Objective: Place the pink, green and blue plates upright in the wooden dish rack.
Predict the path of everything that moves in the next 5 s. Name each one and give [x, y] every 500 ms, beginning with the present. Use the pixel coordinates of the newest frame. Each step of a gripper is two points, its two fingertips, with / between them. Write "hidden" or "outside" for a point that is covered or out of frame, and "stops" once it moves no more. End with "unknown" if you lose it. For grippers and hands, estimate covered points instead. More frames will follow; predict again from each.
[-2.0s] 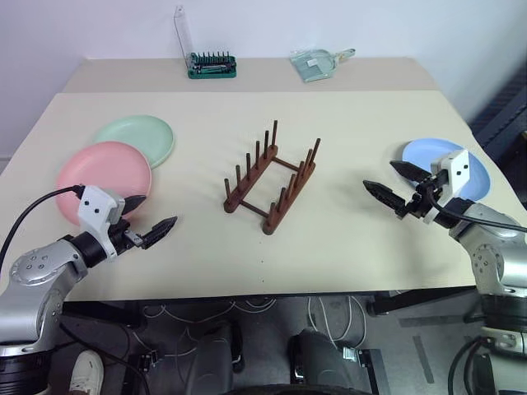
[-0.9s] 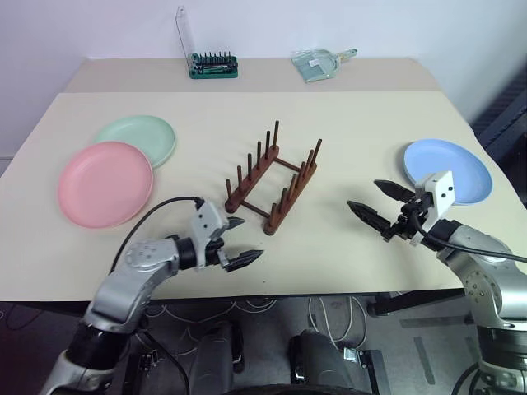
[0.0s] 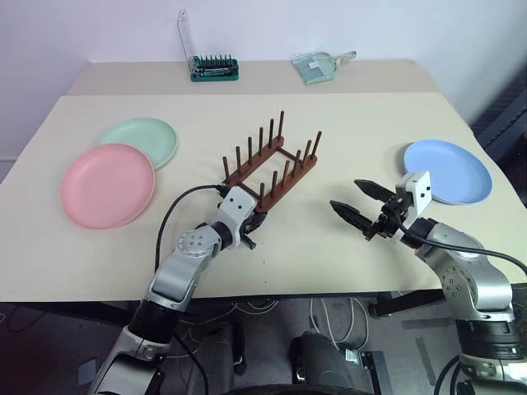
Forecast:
wooden dish rack: [271, 167] [270, 169] [299, 184] [309, 193] [307, 191] [310, 191] [309, 175] [310, 170] stops
left gripper: [258, 206]/[267, 213] [246, 206]/[254, 215] [254, 209]/[260, 223] [263, 214]/[267, 228] [234, 212]/[236, 220] [263, 232]/[266, 235] [266, 203]/[269, 206] [264, 199]/[268, 201] [259, 196]/[263, 197] [109, 164]/[143, 160] [57, 195]/[84, 179]
right gripper: [330, 201]/[354, 181] [331, 202]/[355, 182] [348, 213]/[375, 194] [351, 215]/[379, 197] [359, 225]/[370, 217] [338, 237]/[341, 234] [337, 209]/[340, 207] [341, 202]/[344, 200] [337, 211]/[340, 207] [319, 204]/[322, 201] [304, 203]/[307, 199]

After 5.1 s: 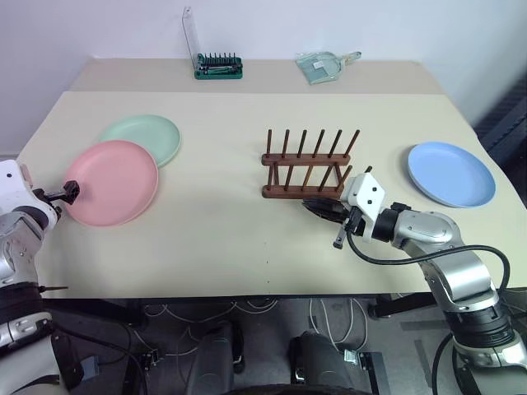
pink plate: [108, 184] [121, 152] [138, 112] [187, 71] [246, 65] [261, 68] [283, 67] [338, 74] [355, 95] [369, 105] [367, 107]
left gripper: [51, 204]/[76, 186] [72, 166]/[85, 154] [83, 119]/[90, 113] [125, 70]/[130, 66] [181, 51]/[187, 49] [177, 51]/[194, 44] [155, 64]/[194, 54] [190, 165]/[217, 188] [223, 198]/[240, 227] [239, 210]/[252, 241] [233, 211]/[247, 240]
right gripper: [301, 203]/[304, 199] [289, 195]/[293, 185] [274, 184]/[279, 167] [252, 172]/[268, 123] [249, 159]/[252, 125] [257, 143]/[257, 131] [276, 133]/[277, 126] [328, 121]/[343, 114] [353, 123]/[370, 118] [370, 122]/[388, 119] [373, 121]/[391, 118]

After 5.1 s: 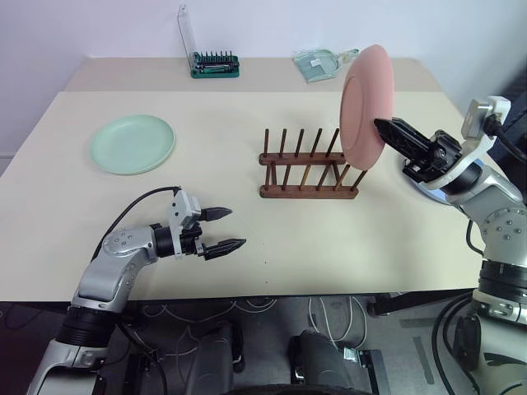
pink plate: [366, 108] [365, 123] [363, 140] stops
green plate: [134, 145] [134, 145] [134, 145] [134, 145] [133, 144] [166, 120] [209, 91] [251, 63] [255, 67] [262, 58] [281, 65]
left gripper: [232, 211]/[246, 240] [225, 197]/[243, 225] [217, 181]/[238, 206] [123, 166]/[147, 159] [119, 161]/[129, 155] [142, 127]/[148, 123] [167, 87]/[173, 84] [193, 47]/[198, 44] [194, 51]/[203, 48] [124, 45]/[153, 28] [119, 84]/[153, 73]
right gripper: [374, 120]/[391, 118] [384, 109]/[408, 101] [397, 93]/[430, 80] [305, 142]/[331, 97] [266, 184]/[282, 134] [262, 178]/[274, 129] [262, 161]/[271, 113] [263, 144]/[268, 98] [262, 137]/[261, 120] [261, 125]/[260, 117] [278, 116]/[283, 110]

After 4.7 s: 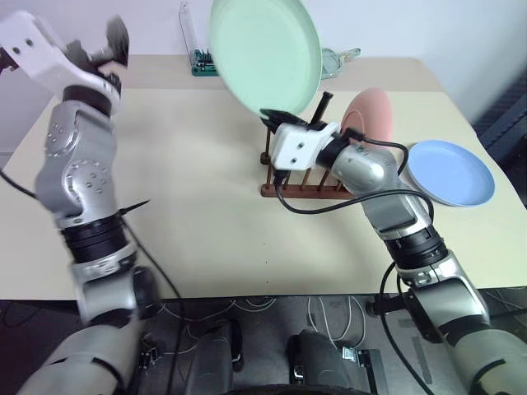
green plate: [265, 51] [292, 74] [319, 97] [324, 116] [323, 135] stops
blue plate: [449, 172] [449, 172] [449, 172] [449, 172] [449, 172] [449, 172] [449, 172] [453, 170] [459, 168] [388, 50] [309, 39]
left gripper: [78, 41]/[118, 15] [147, 113]/[177, 112] [215, 184]/[236, 210] [216, 184]/[236, 210] [216, 186]/[236, 212] [220, 189]/[239, 216] [224, 191]/[243, 218] [226, 192]/[245, 220] [227, 192]/[245, 221] [228, 188]/[247, 216] [221, 188]/[241, 214]
right gripper: [261, 118]/[260, 109] [289, 116]/[299, 110] [316, 114]/[338, 110] [319, 117]/[343, 115] [329, 127]/[358, 118] [359, 143]/[391, 116] [390, 158]/[422, 126] [407, 176]/[428, 155] [425, 186]/[433, 179] [358, 63]/[378, 56] [293, 50]/[317, 46]

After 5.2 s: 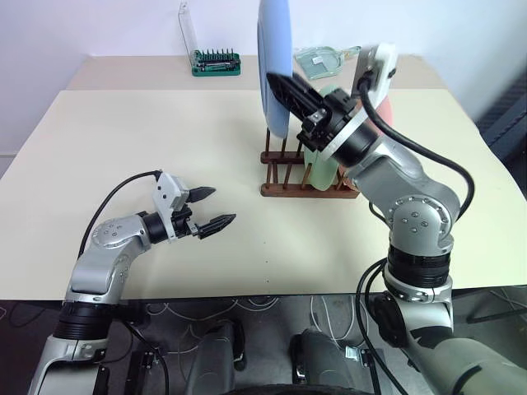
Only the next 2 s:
blue plate: [275, 63] [280, 99] [280, 137] stops
left gripper: [217, 189]/[236, 215] [213, 188]/[234, 212] [213, 186]/[235, 211] [215, 184]/[236, 209] [207, 180]/[228, 205]
right gripper: [267, 74]/[291, 72] [272, 102]/[294, 102] [266, 109]/[292, 111] [268, 116]/[301, 98] [341, 168]/[377, 138]

